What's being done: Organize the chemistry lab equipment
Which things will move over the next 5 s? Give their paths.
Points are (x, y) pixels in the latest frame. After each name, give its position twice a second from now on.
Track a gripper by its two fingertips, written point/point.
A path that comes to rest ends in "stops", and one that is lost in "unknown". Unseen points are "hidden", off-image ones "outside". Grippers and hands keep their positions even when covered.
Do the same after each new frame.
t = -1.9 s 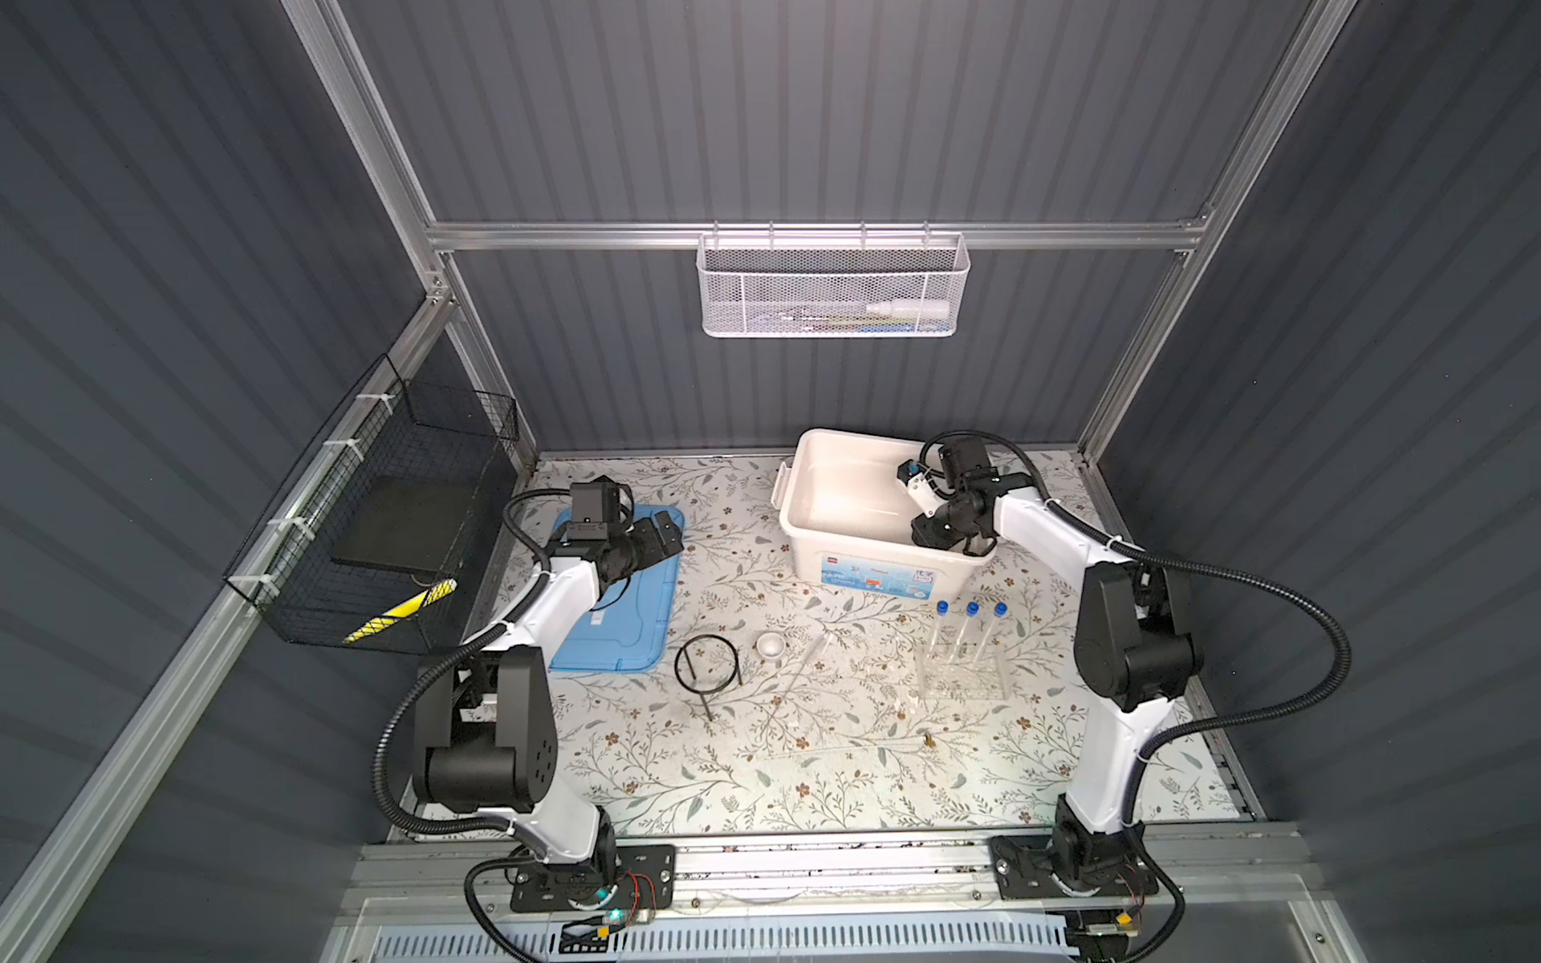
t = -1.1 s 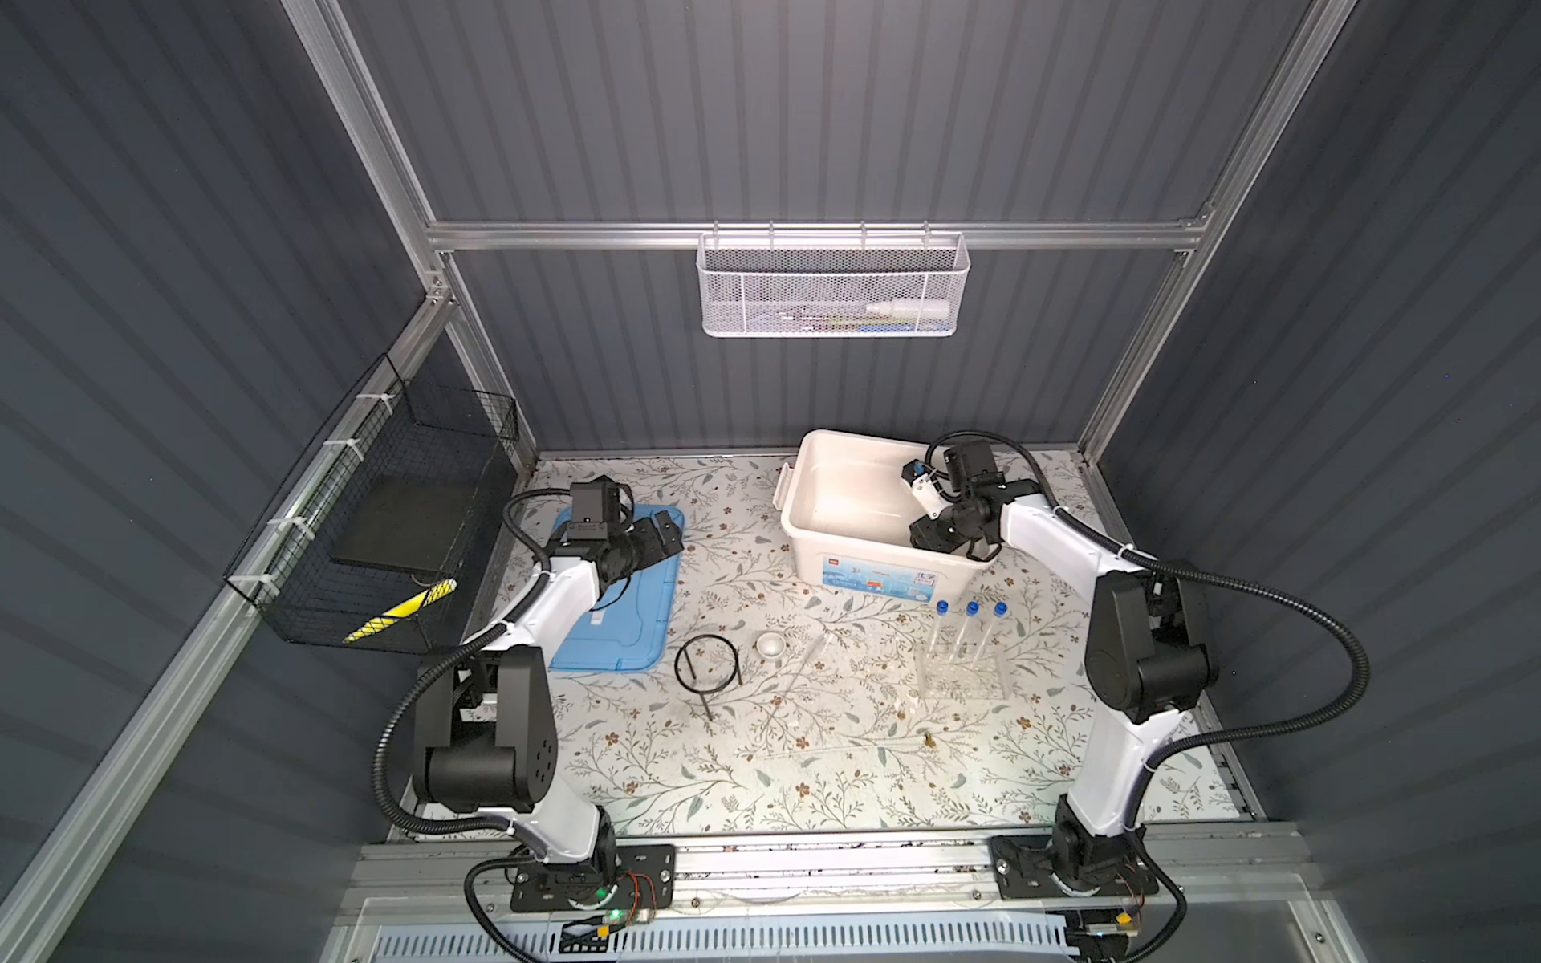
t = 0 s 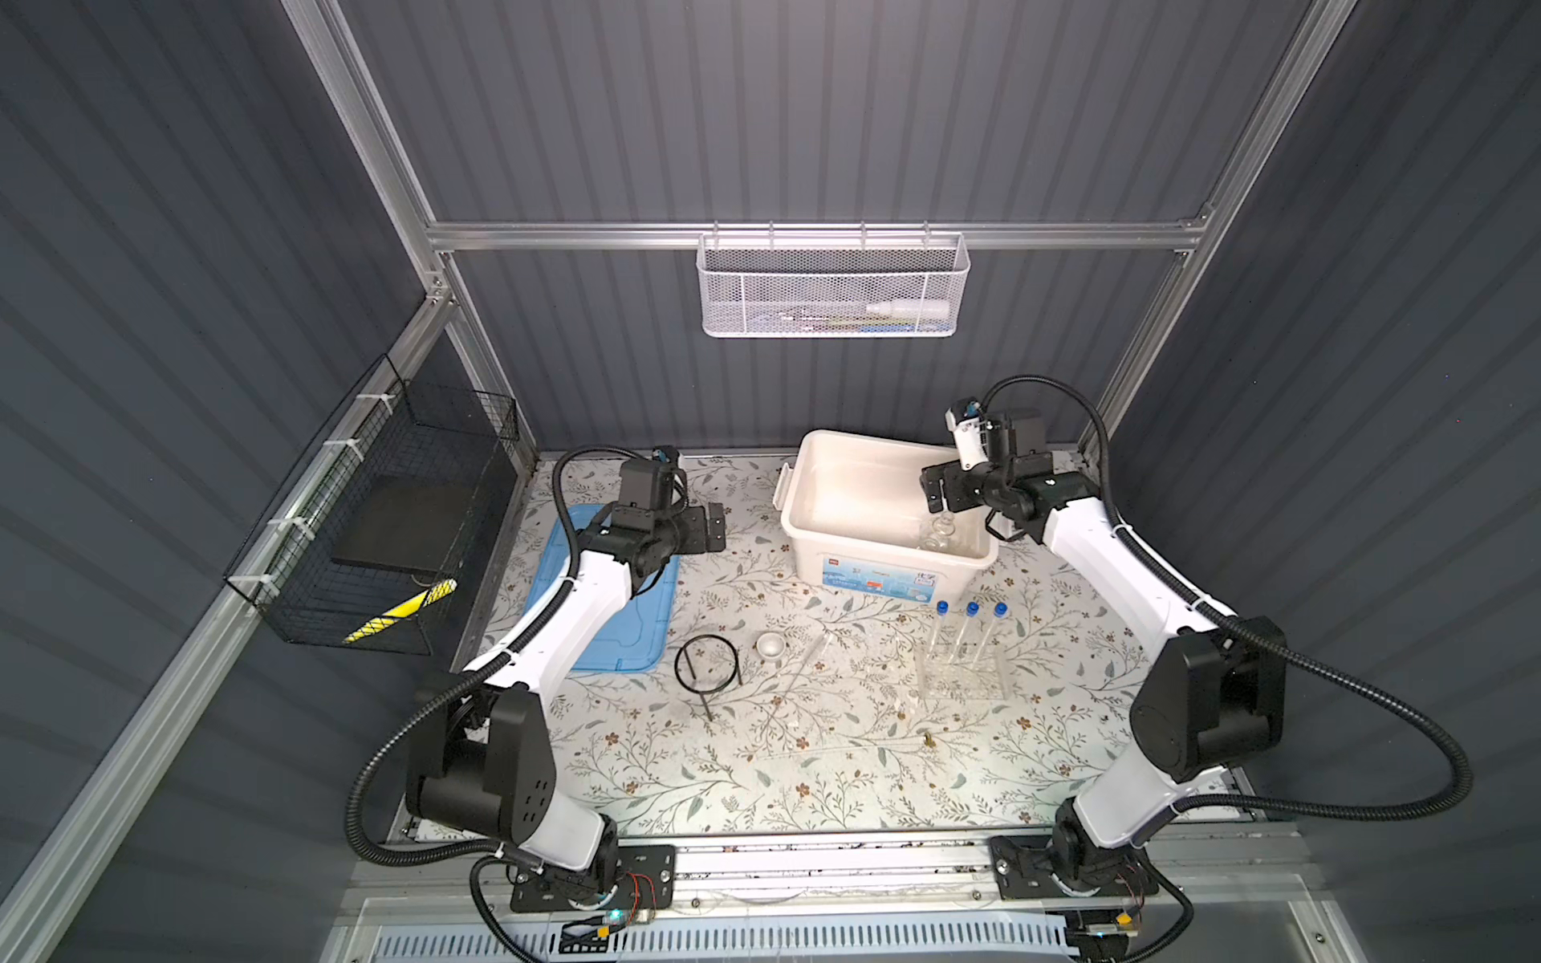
small white dish: (770, 645) (770, 645) (770, 645) (770, 645) (770, 645) (770, 645) (770, 645) (773, 640) (780, 609) (786, 581) (806, 518)
left gripper: (722, 510)/(722, 547) (778, 547)/(770, 583) (783, 599)/(766, 626) (778, 614)/(761, 638) (780, 619)/(761, 643) (783, 624)/(761, 648) (785, 626)/(763, 650) (785, 621)/(766, 645) (787, 592)/(770, 616) (791, 564)/(774, 590) (808, 508)/(792, 539)
right gripper: (922, 474)/(929, 510) (946, 472)/(951, 510) (954, 481)/(958, 520) (966, 484)/(968, 522) (966, 484)/(968, 522) (966, 484)/(968, 522) (970, 484)/(973, 522) (987, 501)/(987, 539) (985, 513)/(987, 544) (989, 501)/(991, 532) (978, 499)/(983, 530)

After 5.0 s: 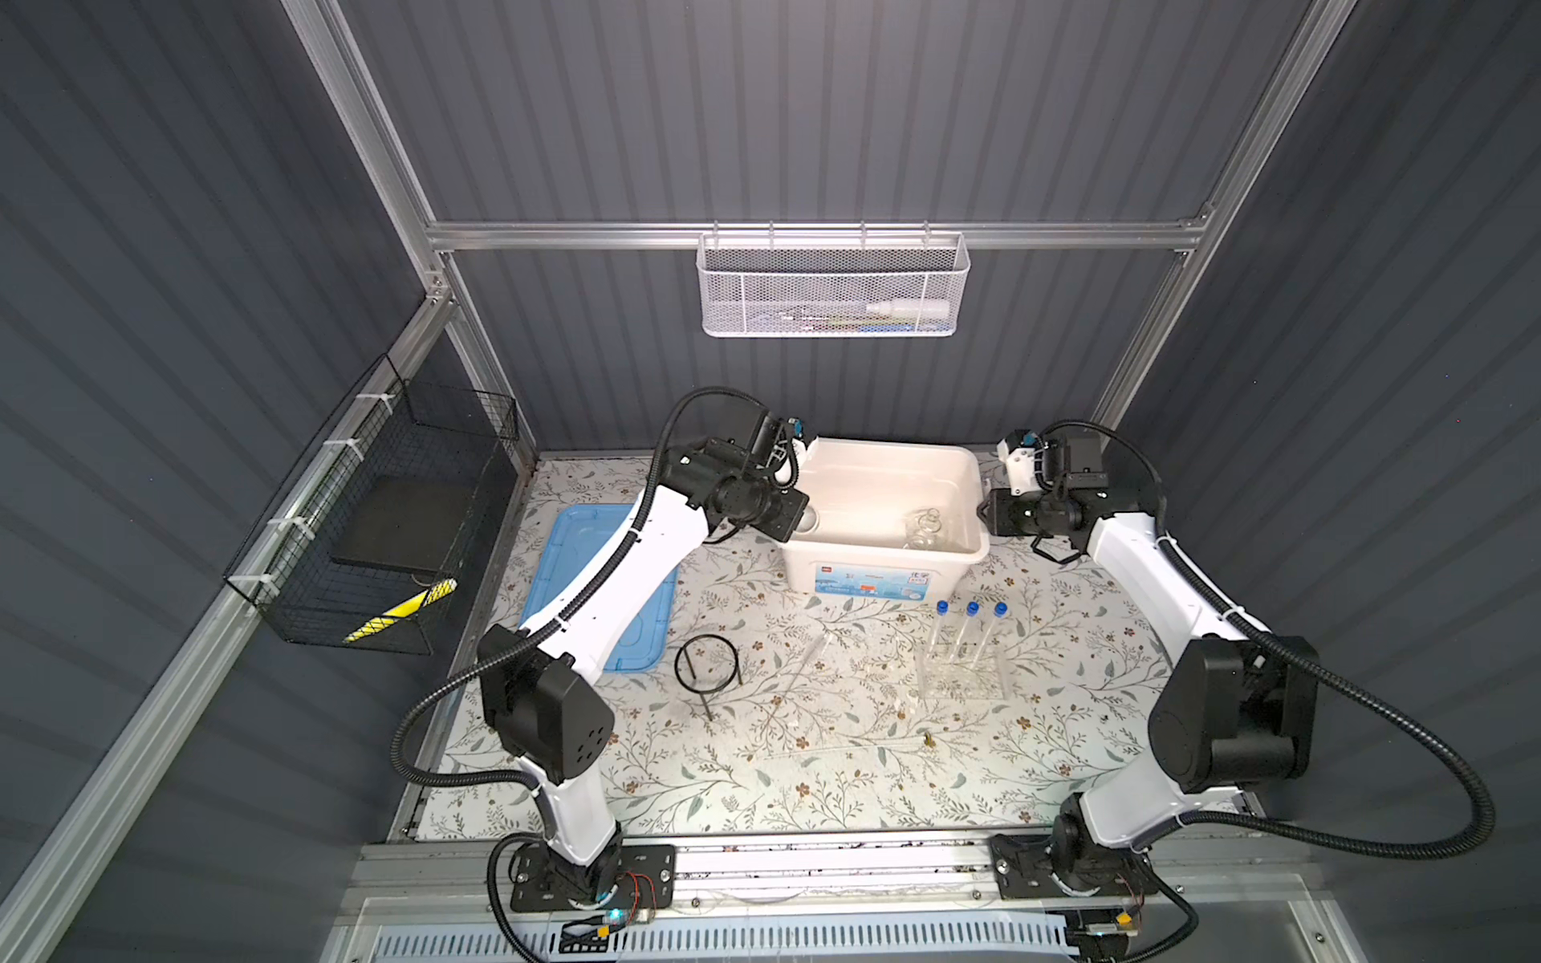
white plastic bin: (881, 518) (858, 516) (836, 515) stops
clear glass flask: (922, 525) (904, 524) (886, 522) stops
small white dish: (804, 518) (831, 516) (857, 515) hidden hidden hidden hidden hidden hidden (831, 537) (831, 537)
left gripper: (807, 508)/(790, 539) (833, 504)/(816, 532) (860, 501)/(843, 525) (860, 510)/(843, 534) (860, 513)/(843, 534) (853, 513)/(838, 534) (850, 522)/(836, 541) (852, 522)/(838, 544) (864, 520)/(854, 544) (855, 501)/(842, 534) (829, 505)/(814, 543)
right gripper: (980, 498)/(985, 530) (957, 503)/(964, 531) (934, 508)/(944, 532) (927, 510)/(939, 532) (927, 510)/(939, 532) (927, 510)/(939, 532) (925, 510)/(937, 532) (922, 513)/(934, 534) (927, 511)/(939, 537) stops

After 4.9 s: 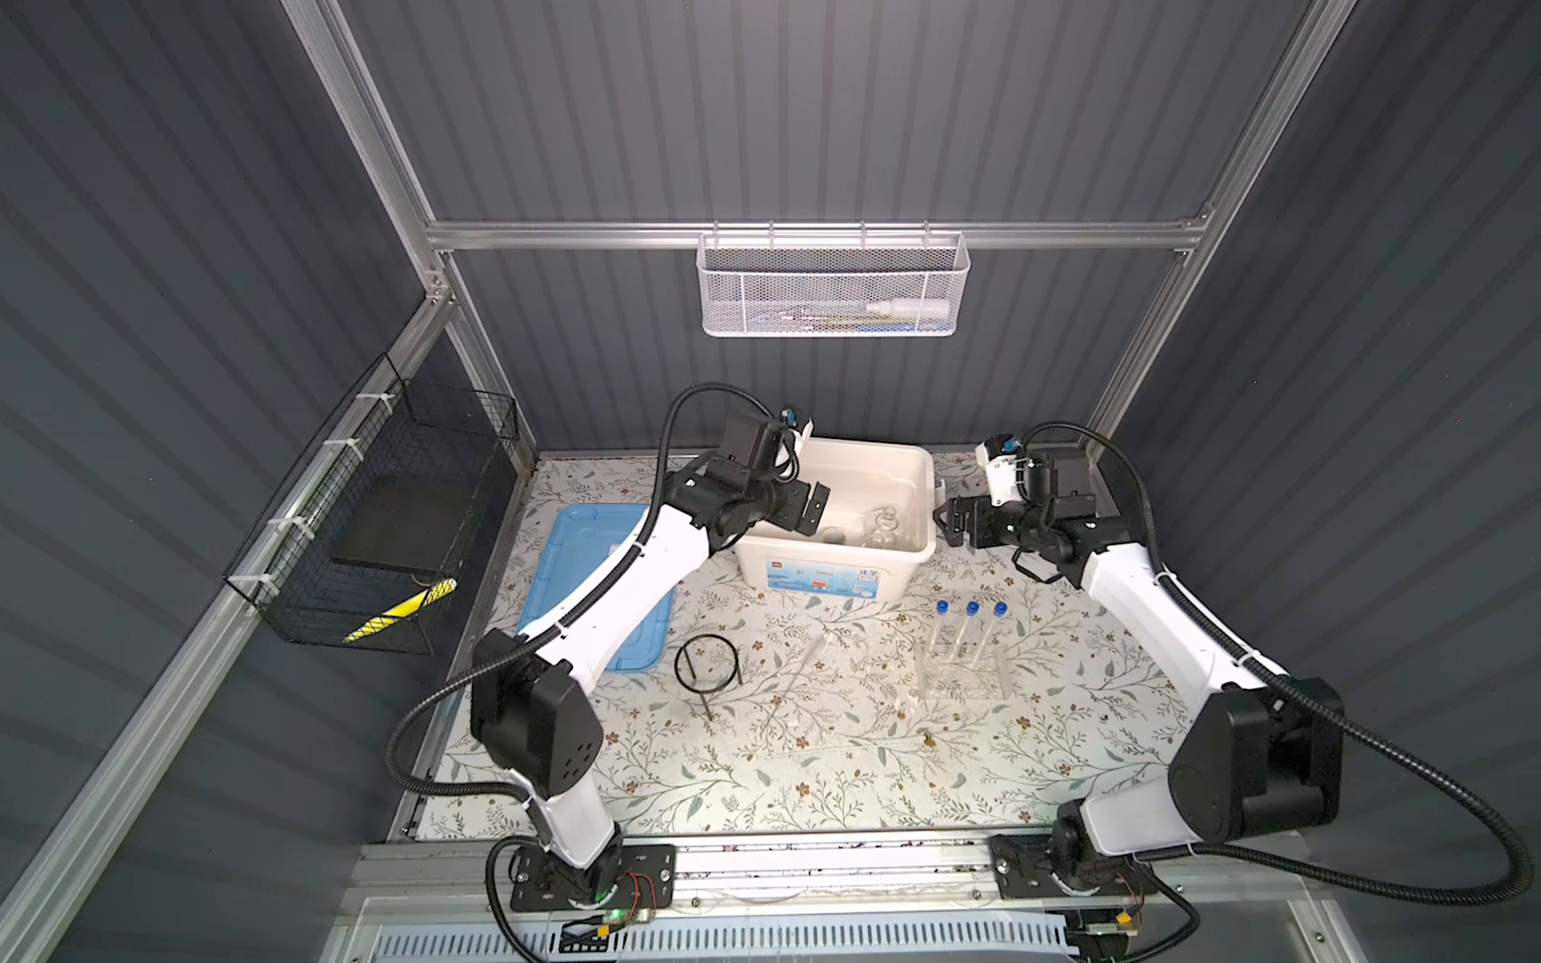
left gripper: (828, 494)/(814, 532) (836, 583)/(814, 616) (816, 645)/(797, 674) (819, 657)/(801, 685) (822, 669)/(804, 696) (824, 676)/(807, 702) (829, 666)/(812, 692) (837, 649)/(819, 676) (846, 590)/(822, 619) (843, 506)/(811, 534) (849, 508)/(819, 532)

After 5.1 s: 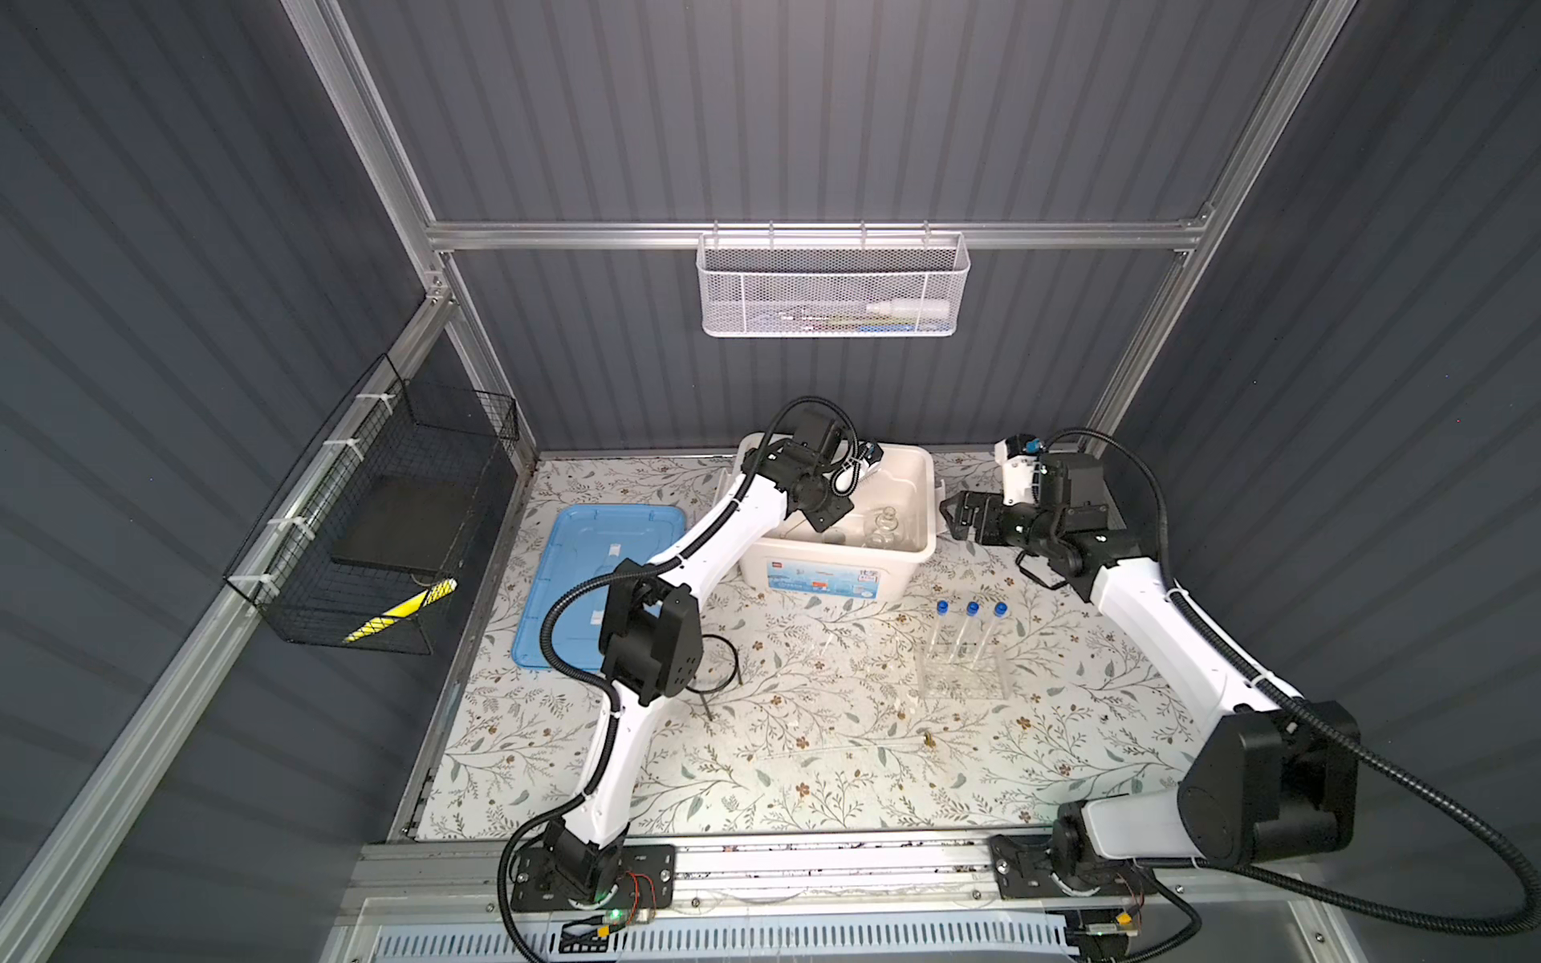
left gripper: (850, 508)/(821, 532) (848, 513)/(821, 532) (848, 516)/(823, 535) (855, 513)/(828, 534) (868, 521)/(837, 547) (877, 570)/(839, 597) (870, 685)/(824, 705) (873, 743)/(828, 757) (868, 753)/(825, 763) (868, 749)/(824, 759) (864, 738)/(822, 752)

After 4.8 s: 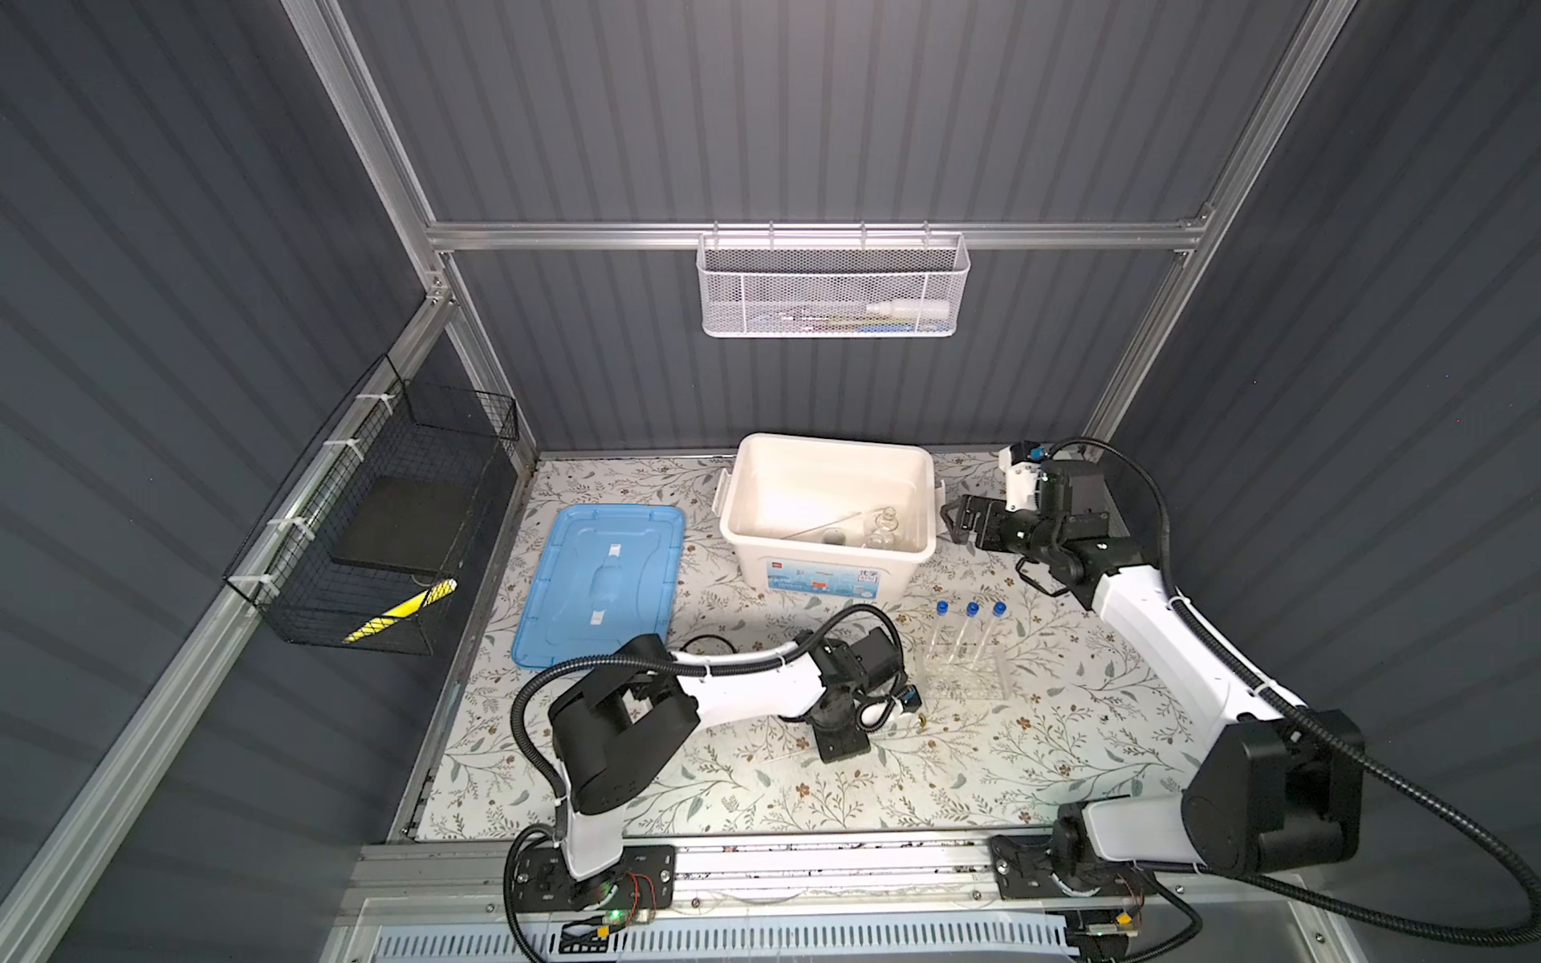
left gripper: (869, 749)/(826, 761) (857, 721)/(816, 738) (847, 674)/(807, 696) (839, 611)/(802, 636) (833, 546)/(799, 573) (830, 493)/(799, 521) (841, 488)/(811, 513) (844, 507)/(816, 528) (844, 527)/(819, 542) stops
right gripper: (941, 506)/(954, 539) (940, 506)/(952, 539) (938, 506)/(950, 539) (928, 502)/(943, 534) (914, 496)/(934, 525) stops

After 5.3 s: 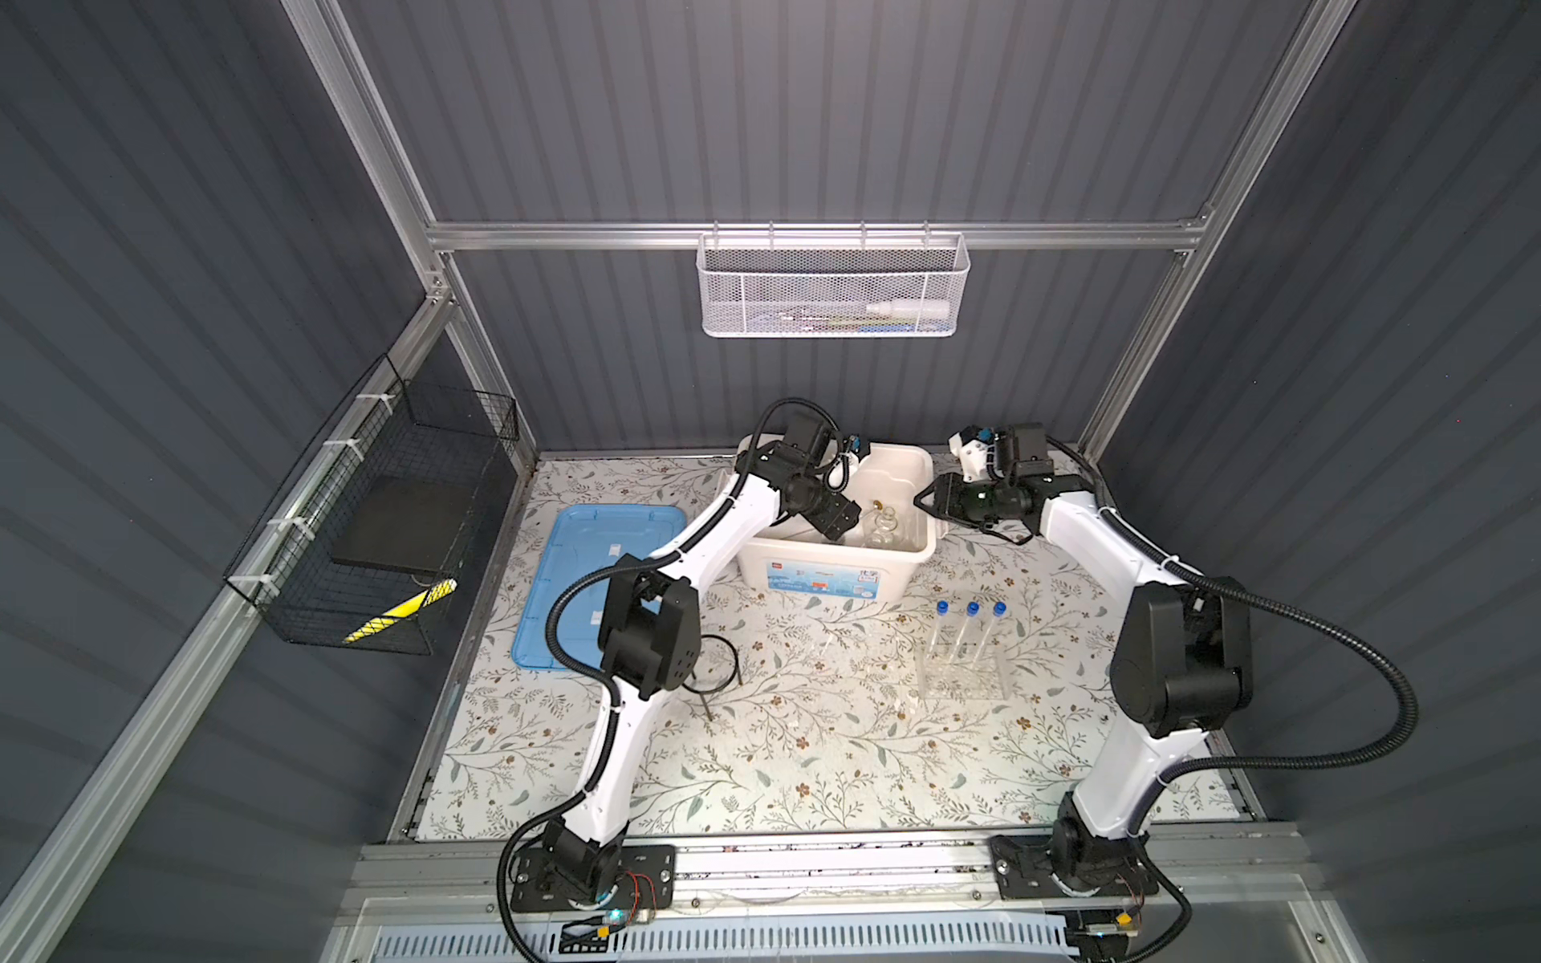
left gripper: (860, 515)/(833, 539) (850, 477)/(826, 508) (790, 536)/(776, 574) (749, 603)/(736, 634) (758, 646)/(721, 663) (762, 653)/(723, 669) (760, 657)/(721, 674) (764, 650)/(726, 666) stops

